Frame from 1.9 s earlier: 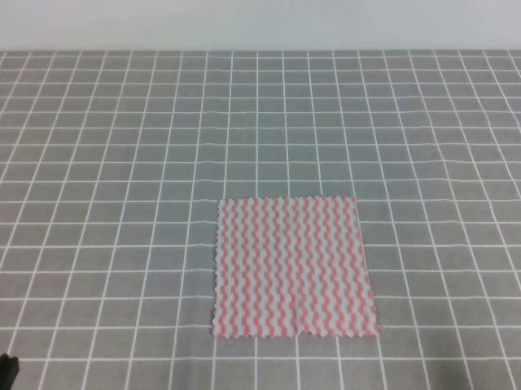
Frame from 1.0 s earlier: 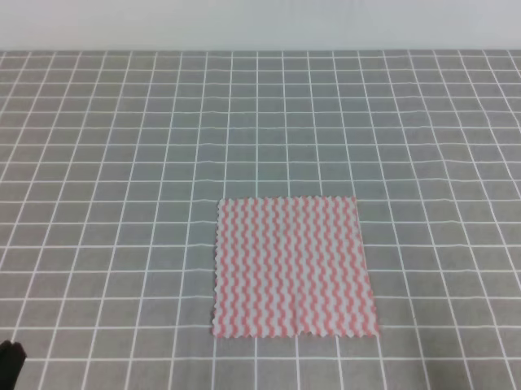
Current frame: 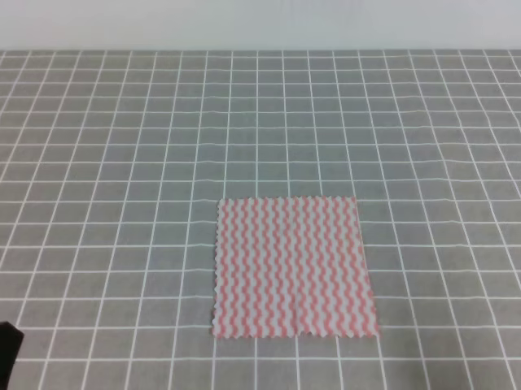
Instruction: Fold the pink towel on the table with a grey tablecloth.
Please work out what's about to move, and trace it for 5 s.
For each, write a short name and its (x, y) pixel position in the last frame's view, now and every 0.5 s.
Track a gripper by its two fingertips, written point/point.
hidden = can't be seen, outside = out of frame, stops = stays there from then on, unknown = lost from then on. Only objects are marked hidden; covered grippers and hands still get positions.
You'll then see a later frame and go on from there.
pink zigzag towel: (291, 267) (291, 267) (291, 267) (291, 267) (291, 267) (291, 267) (291, 267) (291, 267) (286, 263) (283, 259) (282, 255)
left gripper: (7, 323)/(23, 334) (59, 291)/(59, 364) (128, 269)/(121, 315) (179, 278)/(166, 335) (181, 281)/(168, 339) (181, 281)/(168, 339) (180, 280)/(167, 338) (180, 280)/(168, 338) (190, 282)/(173, 348) (208, 285)/(186, 352) (224, 302)/(205, 373)
right gripper: outside (519, 318)/(519, 324) (456, 294)/(454, 312) (361, 312)/(363, 332) (356, 289)/(356, 320) (355, 294)/(357, 327) (354, 297)/(359, 330) (352, 295)/(359, 328) (341, 268)/(348, 291) (329, 246)/(338, 266) (321, 231)/(332, 250)

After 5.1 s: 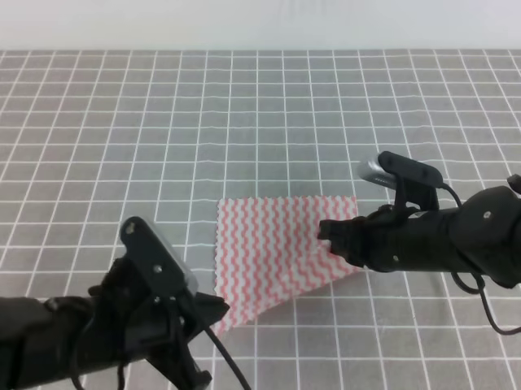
pink zigzag towel: (282, 254) (282, 253) (282, 253) (282, 252) (282, 252) (282, 252) (282, 251) (283, 249) (286, 245) (289, 239) (290, 234)
left gripper: (227, 305)/(209, 378) (221, 294)/(239, 329) (222, 291)/(233, 329) (223, 304)/(234, 333) (225, 313)/(230, 329) (227, 316)/(230, 326) (225, 309)/(228, 317) (224, 290)/(227, 297) (220, 275)/(223, 280) (225, 248)/(226, 253) (226, 227)/(228, 233)
right gripper: (319, 228)/(331, 247) (318, 226)/(331, 245) (318, 226)/(331, 245) (318, 226)/(331, 245) (318, 227)/(330, 246) (318, 228)/(330, 246) (317, 228)/(330, 246) (318, 228)/(330, 245) (320, 224)/(334, 242) (332, 217)/(345, 236) (338, 206)/(350, 226)

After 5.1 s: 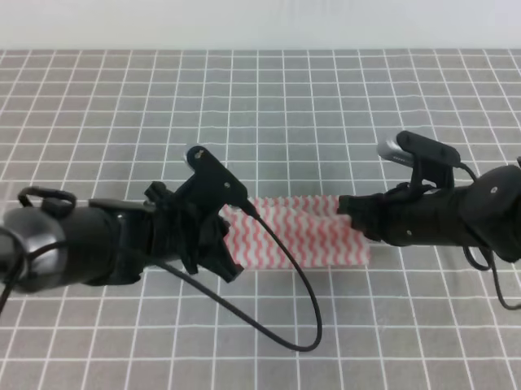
left gripper: (226, 223)/(228, 229) (227, 221)/(228, 227) (228, 218)/(229, 224) (228, 217)/(228, 223) (227, 217)/(228, 223) (226, 217)/(227, 223) (226, 216)/(227, 223) (233, 209)/(236, 228) (227, 180)/(235, 215) (243, 202)/(249, 225) (255, 219)/(261, 233)
right gripper: (339, 204)/(351, 223) (337, 200)/(349, 219) (335, 195)/(348, 215) (335, 195)/(347, 215) (334, 193)/(346, 215) (330, 188)/(342, 211) (329, 190)/(342, 213) (329, 190)/(342, 213) (329, 190)/(342, 213) (329, 190)/(341, 213) (330, 186)/(342, 208)

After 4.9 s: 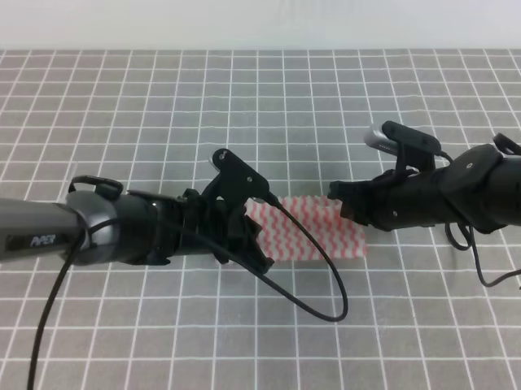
left gripper: (255, 219)/(260, 233) (255, 219)/(261, 233) (257, 217)/(262, 241) (245, 214)/(256, 244) (296, 218)/(297, 247) (270, 235)/(273, 259) (264, 236)/(264, 258) (239, 245)/(243, 261) (232, 241)/(234, 256) (238, 221)/(237, 233) (237, 227)/(235, 239)
right gripper: (329, 190)/(341, 214) (335, 167)/(347, 187) (317, 174)/(330, 193) (326, 184)/(340, 202) (317, 191)/(319, 219) (317, 215)/(322, 245) (317, 225)/(323, 256) (316, 214)/(319, 245) (313, 210)/(317, 241) (320, 187)/(330, 220) (336, 190)/(351, 225)

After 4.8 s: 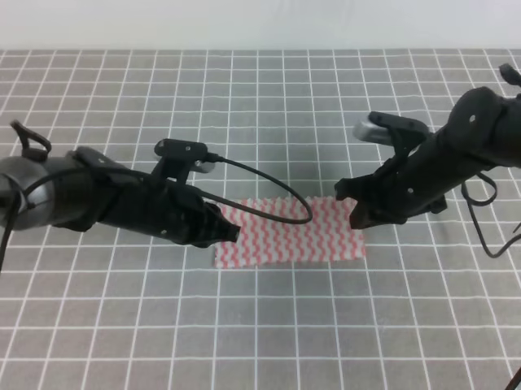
pink zigzag towel: (290, 232) (290, 232) (290, 232) (290, 232) (290, 232) (290, 231) (279, 230) (266, 231) (260, 233) (257, 234) (255, 235)
left gripper: (239, 227)/(236, 238) (236, 228)/(234, 240) (235, 230)/(233, 241) (235, 230)/(233, 242) (236, 230)/(233, 243) (236, 231)/(233, 243) (236, 232)/(233, 244) (234, 227)/(231, 240) (230, 222)/(227, 234) (228, 220)/(225, 232) (221, 216)/(219, 228)
right gripper: (335, 189)/(352, 225) (338, 190)/(349, 225) (337, 191)/(346, 226) (336, 193)/(345, 229) (336, 190)/(346, 226) (336, 181)/(346, 219) (311, 173)/(318, 210) (275, 172)/(281, 207) (247, 182)/(255, 214) (230, 195)/(239, 228) (225, 203)/(232, 236)

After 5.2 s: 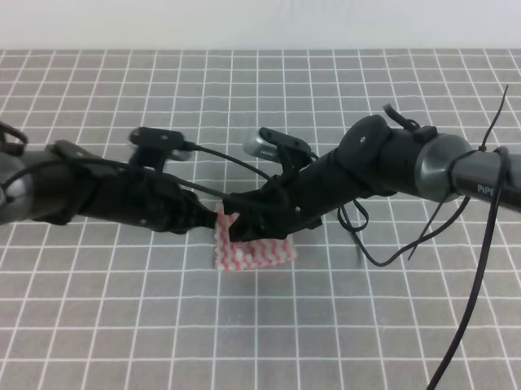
left gripper: (217, 214)/(214, 226) (212, 212)/(209, 224) (207, 210)/(204, 222) (208, 210)/(205, 222) (217, 215)/(214, 227) (255, 241)/(250, 252) (242, 245)/(237, 257) (238, 237)/(233, 249) (250, 236)/(245, 249) (247, 250)/(241, 266) (246, 248)/(240, 264)
right gripper: (224, 204)/(230, 237) (221, 203)/(229, 235) (219, 202)/(227, 234) (219, 199)/(224, 230) (227, 197)/(231, 228) (265, 197)/(278, 233) (265, 203)/(278, 243) (265, 209)/(276, 251) (263, 210)/(274, 253) (265, 213)/(278, 254) (266, 219)/(279, 260)

